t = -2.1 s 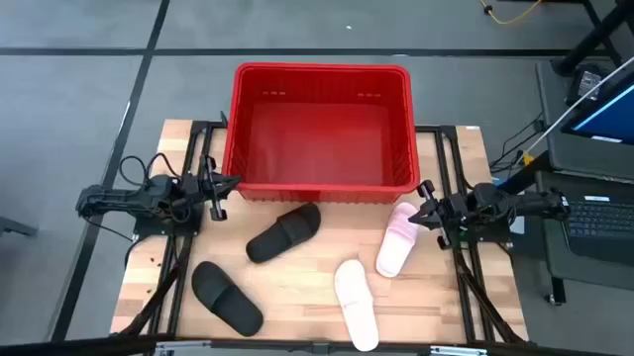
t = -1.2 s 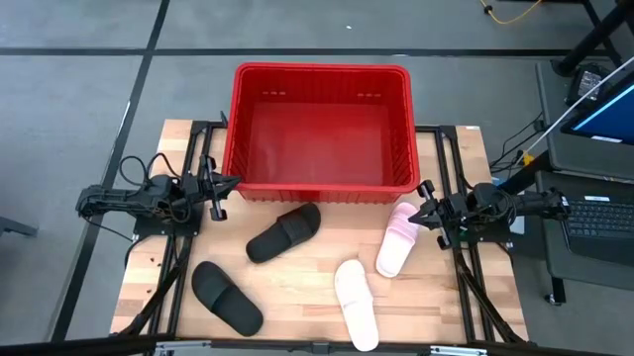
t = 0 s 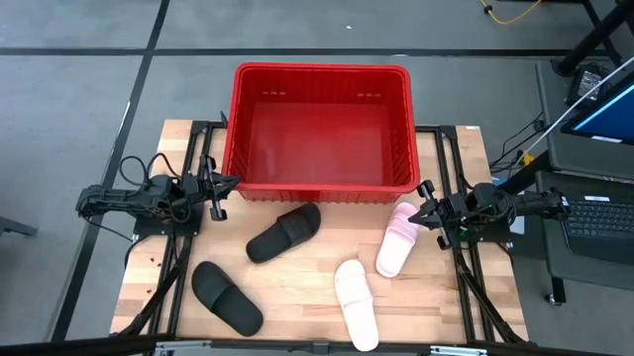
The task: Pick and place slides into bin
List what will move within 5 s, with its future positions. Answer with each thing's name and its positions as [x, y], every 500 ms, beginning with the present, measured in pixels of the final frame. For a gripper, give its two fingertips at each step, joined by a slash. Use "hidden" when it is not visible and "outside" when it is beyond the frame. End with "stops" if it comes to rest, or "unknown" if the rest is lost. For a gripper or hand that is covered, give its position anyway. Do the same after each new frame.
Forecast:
robot's left gripper: [241, 178]/[242, 179] [241, 178]/[242, 179] [241, 177]/[241, 178] [241, 176]/[241, 177] [229, 174]/[229, 174] [243, 179]/[243, 179] [259, 181]/[259, 181] [257, 180]/[257, 181] [258, 174]/[257, 180] [257, 168]/[258, 182] [252, 165]/[252, 179]
robot's right gripper: [409, 220]/[408, 219] [409, 220]/[408, 219] [409, 220]/[408, 219] [411, 219]/[410, 217] [411, 211]/[411, 210] [404, 202]/[403, 200] [383, 211]/[383, 210] [373, 213]/[373, 212] [360, 209]/[360, 207] [357, 194]/[358, 185] [354, 205]/[355, 190]

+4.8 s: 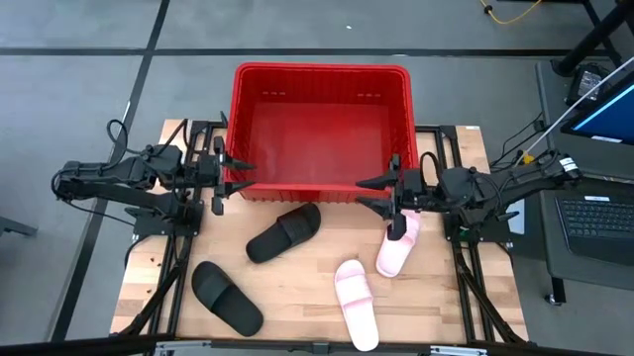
robot's left gripper: [256, 167]/[256, 181] [247, 169]/[245, 183] [245, 174]/[243, 188] [245, 174]/[243, 188] [245, 175]/[243, 188] [245, 175]/[243, 188] [248, 178]/[245, 191] [264, 193]/[260, 206] [266, 218]/[259, 231] [299, 249]/[295, 262] [312, 285]/[308, 299]
robot's right gripper: [355, 200]/[356, 186] [348, 214]/[350, 198] [361, 234]/[365, 220] [379, 272]/[383, 259] [381, 272]/[387, 261] [391, 263]/[398, 253] [391, 262]/[398, 253] [390, 263]/[398, 253] [384, 267]/[391, 258] [378, 270]/[382, 262] [377, 265]/[380, 258]

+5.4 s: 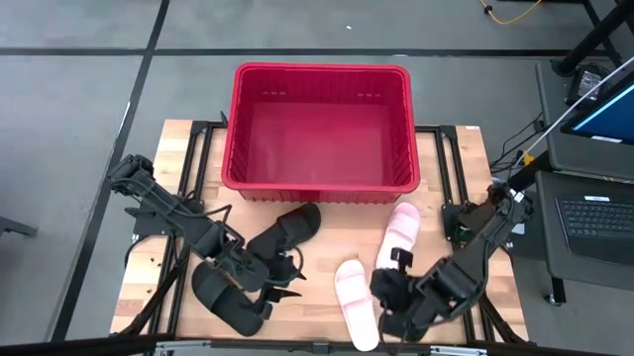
pink slide sandal: [357, 305] [357, 305] [357, 305] [357, 305] [357, 305] [354, 303] [350, 299] [347, 295] [338, 285] [317, 247] [304, 213]
robot's left gripper: [304, 279]/[300, 293] [289, 276]/[286, 292] [283, 275]/[281, 291] [283, 274]/[281, 290] [283, 274]/[281, 290] [283, 274]/[282, 290] [283, 274]/[282, 290] [283, 274]/[282, 290] [285, 277]/[284, 293] [288, 253]/[290, 269] [274, 223]/[282, 236]
robot's right gripper: [374, 296]/[375, 288] [367, 303]/[369, 297] [365, 307]/[371, 295] [369, 309]/[375, 296] [366, 301]/[374, 290] [361, 294]/[369, 284] [360, 286]/[362, 283] [359, 278]/[359, 277] [347, 268]/[348, 267] [328, 232]/[329, 231] [320, 194]/[322, 194]

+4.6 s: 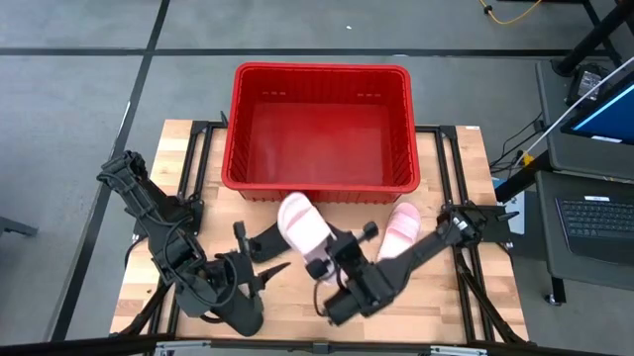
pink slide sandal: [312, 238] [302, 207] [301, 204] [301, 201] [300, 199] [300, 200] [302, 202] [302, 200] [296, 191] [290, 181] [283, 172]
robot's left gripper: [285, 247]/[289, 262] [274, 219]/[283, 233] [290, 219]/[297, 231] [290, 206]/[298, 216] [293, 197]/[300, 206] [293, 195]/[298, 202] [292, 191]/[298, 200] [292, 187]/[298, 195] [291, 184]/[291, 184] [286, 178]/[286, 178] [273, 161]/[273, 161]
robot's right gripper: [325, 221]/[326, 220] [319, 192]/[320, 191] [317, 189]/[318, 189] [317, 188]/[318, 188] [316, 192]/[317, 191] [317, 194]/[318, 193] [318, 197]/[319, 196] [318, 197]/[320, 196] [318, 197]/[319, 197] [306, 201]/[310, 198] [297, 211]/[308, 203]

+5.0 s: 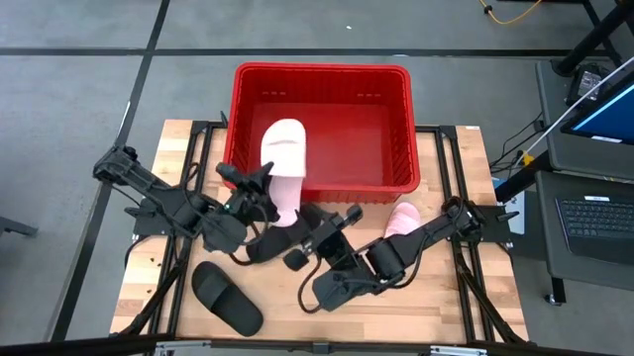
pink slide sandal: [283, 172] [278, 158] [273, 143] [272, 126] [276, 104] [276, 102] [275, 111] [271, 127] [271, 136] [274, 140] [272, 142]
robot's left gripper: [273, 161]/[273, 161] [268, 155]/[268, 155] [259, 136]/[259, 136] [269, 105]/[269, 105] [268, 84]/[268, 84] [265, 78]/[265, 78] [264, 95]/[265, 95] [263, 115]/[263, 115] [264, 124]/[264, 124] [268, 127]/[268, 127] [268, 128]/[268, 128]
robot's right gripper: [297, 211]/[308, 203] [303, 216]/[309, 210] [303, 201]/[303, 200] [318, 142]/[318, 142] [287, 118]/[287, 118] [292, 115]/[292, 115] [327, 124]/[327, 123] [366, 125]/[366, 125] stops

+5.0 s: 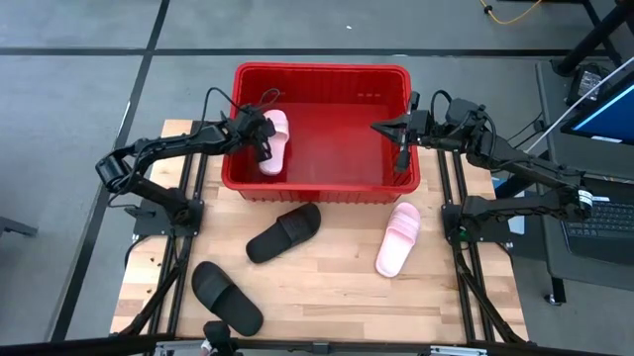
robot's left gripper: [268, 128]/[268, 128] [269, 130]/[270, 131] [269, 132]/[269, 133] [269, 132]/[269, 132] [264, 126]/[266, 131] [264, 127]/[266, 133] [273, 114]/[274, 121] [279, 102]/[282, 109] [269, 100]/[269, 100] [259, 110]/[259, 110] [257, 128]/[257, 128]
robot's right gripper: [371, 126]/[371, 125] [370, 126]/[371, 125] [370, 126]/[371, 125] [370, 126]/[371, 126] [370, 126]/[370, 126] [370, 126]/[370, 126] [370, 126]/[370, 126] [371, 124]/[371, 123] [371, 121]/[372, 120] [357, 142]/[357, 141] [369, 193]/[369, 193]

